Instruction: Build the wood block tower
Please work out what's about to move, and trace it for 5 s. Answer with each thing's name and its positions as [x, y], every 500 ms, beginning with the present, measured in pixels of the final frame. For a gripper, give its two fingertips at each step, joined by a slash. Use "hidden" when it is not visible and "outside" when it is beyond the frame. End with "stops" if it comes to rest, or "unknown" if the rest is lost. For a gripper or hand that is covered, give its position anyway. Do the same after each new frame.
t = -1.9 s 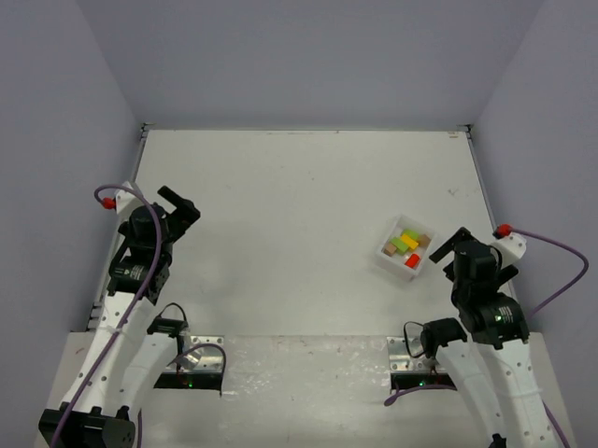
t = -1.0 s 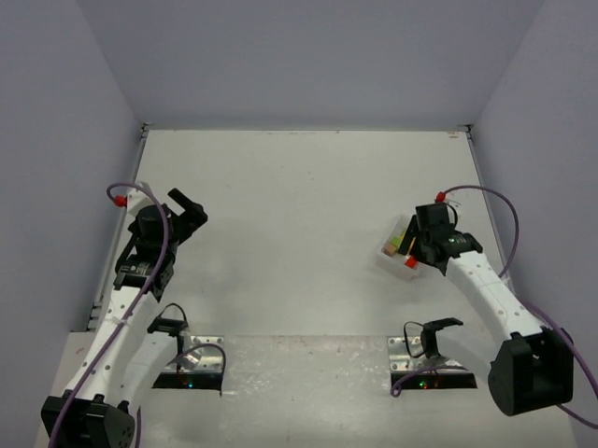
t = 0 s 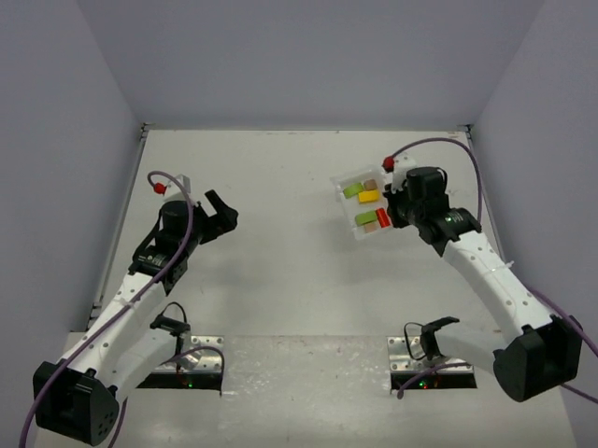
translucent plastic bin: [364, 202] [331, 213] [341, 205] [344, 205] [343, 207] [338, 211] [333, 214] [332, 216] [348, 164] [388, 177] [410, 212]
red cylinder block: [382, 217] [350, 219] hidden hidden hidden hidden hidden [264, 202] [267, 195] [265, 198] [261, 208]
yellow rectangular block: [368, 196] [320, 224] hidden hidden hidden hidden hidden [283, 216] stops
green rectangular block: [365, 217] [339, 229] hidden hidden hidden hidden hidden [279, 249] stops
green rectangular block: [352, 190] [311, 219] hidden hidden hidden hidden hidden hidden [301, 230] stops
brown wooden cube: [370, 185] [310, 223] hidden hidden hidden hidden hidden [263, 241] stops
brown wooden cube: [370, 227] [349, 238] hidden hidden hidden hidden hidden [258, 285] [254, 288] stops
robot's left gripper: [207, 222]/[235, 212] [216, 220]/[243, 212] [219, 234]/[246, 226] [220, 238]/[247, 230] [224, 245]/[249, 237] [224, 250]/[250, 241] [225, 253]/[251, 244] [228, 257]/[254, 248] [229, 249]/[255, 241] [228, 230]/[253, 222] [224, 239]/[250, 229]
robot's right gripper: [387, 211]/[389, 210] [343, 202]/[344, 200] [349, 193]/[349, 191] [349, 188]/[349, 187] [346, 192]/[345, 190] [336, 198]/[335, 197] [331, 205]/[330, 204] [333, 206]/[333, 205] [363, 171]/[363, 169] [413, 182]/[415, 182] [432, 226]/[434, 227]

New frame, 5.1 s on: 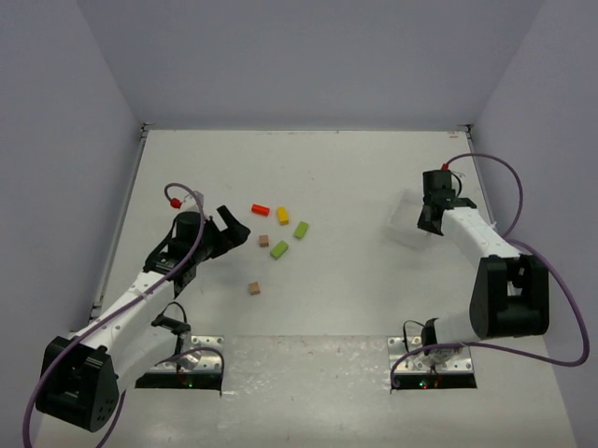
red cylinder block: [261, 210] [255, 223] [249, 238] [245, 251] [250, 249] stops
robot's left gripper: [223, 242]/[248, 231] [219, 243]/[245, 231] [226, 251]/[251, 237] [237, 251]/[259, 236] [241, 251]/[262, 236] [241, 251]/[262, 237] [228, 237]/[251, 222] [220, 253]/[244, 237] [219, 255]/[244, 239] [220, 256]/[245, 241] [232, 239]/[259, 228]
robot's right gripper: [429, 227]/[433, 229] [408, 215]/[439, 227] [333, 236]/[361, 225] [331, 256]/[359, 245] [331, 263]/[357, 250] [313, 276]/[335, 256] [275, 271]/[293, 248] [266, 267]/[284, 246] [272, 255]/[282, 245] [296, 263]/[309, 253] [337, 278]/[350, 270]

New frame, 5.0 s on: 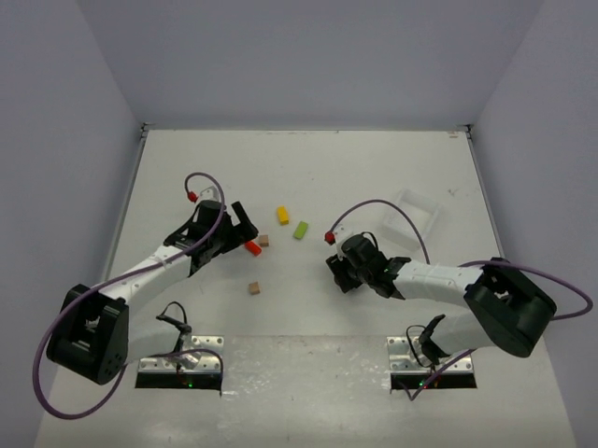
yellow rectangular block: [283, 216] [283, 216] [283, 216] [285, 217] hidden hidden [332, 264] stops
robot's left gripper: [230, 242]/[257, 231] [258, 215]/[286, 209] [277, 214]/[298, 212] [285, 217]/[290, 216] [310, 222]/[316, 222] [325, 254]/[330, 254] [332, 259]/[337, 260] [332, 263]/[337, 263] [330, 263]/[339, 264] [326, 258]/[337, 260] [303, 234]/[336, 238]
robot's right gripper: [336, 280]/[349, 271] [331, 277]/[354, 261] [337, 264]/[363, 251] [346, 266]/[374, 257] [359, 268]/[389, 266] [372, 267]/[402, 271] [373, 271]/[404, 275] [373, 271]/[404, 275] [374, 271]/[404, 275] [372, 271]/[403, 274] [358, 267]/[388, 268]

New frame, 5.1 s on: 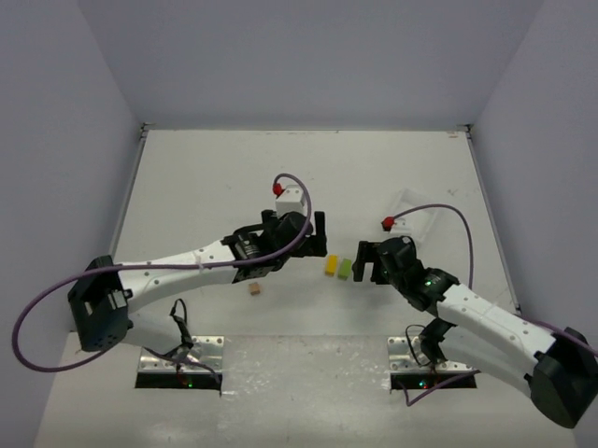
robot's left gripper: [292, 234]/[325, 238] [227, 249]/[260, 241] [225, 251]/[258, 242] [225, 250]/[258, 241] [225, 250]/[258, 241] [226, 251]/[259, 242] [227, 250]/[260, 242] [226, 250]/[258, 241] [222, 252]/[255, 242] stops
robot's right gripper: [353, 266]/[383, 268] [327, 262]/[357, 265] [322, 264]/[352, 267] [327, 265]/[352, 269] [331, 264]/[350, 267] [335, 263]/[351, 266] [327, 257]/[358, 261] [316, 238]/[347, 237] [306, 251]/[335, 248] [306, 254]/[335, 251] [309, 257]/[339, 255]

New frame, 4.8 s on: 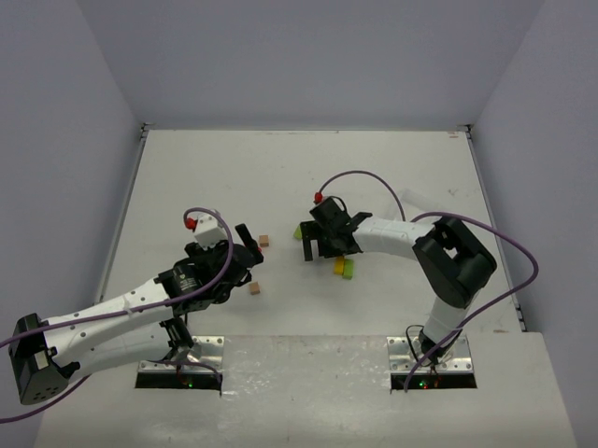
robot's left gripper: [221, 253]/[254, 243] [222, 253]/[254, 243] [222, 253]/[254, 243] [222, 253]/[254, 243] [222, 253]/[254, 243] [222, 254]/[255, 244] [223, 254]/[256, 244] [228, 254]/[261, 246] [246, 238]/[277, 236] [261, 231]/[290, 232] [261, 239]/[277, 240]
robot's right gripper: [308, 256]/[337, 253] [311, 258]/[340, 256] [316, 249]/[346, 247] [329, 259]/[360, 256] [334, 262]/[365, 259] [336, 263]/[367, 260] [335, 263]/[366, 260] [328, 257]/[359, 254] [351, 273]/[381, 272] [363, 273]/[393, 276] [365, 272]/[396, 276]

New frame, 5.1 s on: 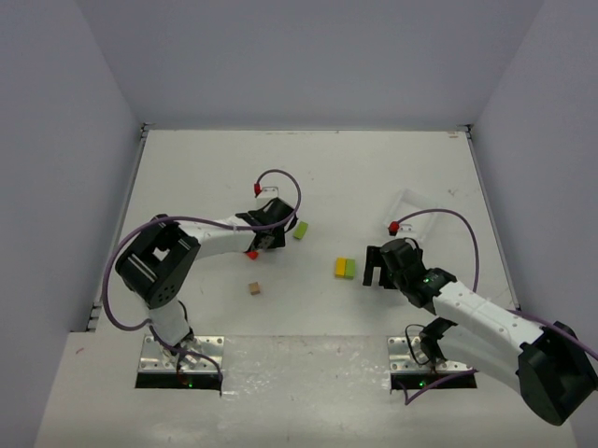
red cylinder block: [249, 252] [240, 260] [228, 271] [214, 286] [201, 302] hidden hidden hidden hidden hidden [263, 275]
robot's left gripper: [263, 239]/[275, 239] [266, 237]/[271, 237] [256, 216]/[262, 215] [186, 205]/[191, 201] [180, 206]/[185, 202] [181, 204]/[187, 200] [197, 210]/[202, 207] [207, 217]/[212, 214] [208, 215]/[213, 212] [210, 215]/[215, 213] [224, 215]/[230, 213]
robot's right gripper: [365, 272]/[396, 276] [366, 272]/[396, 276] [335, 284]/[361, 271] [229, 313]/[242, 282] [190, 305]/[203, 280] [205, 295]/[208, 290] [253, 275]/[257, 271] [283, 266]/[287, 263] [267, 269]/[271, 266] [260, 277]/[275, 266] [269, 244]/[297, 229]

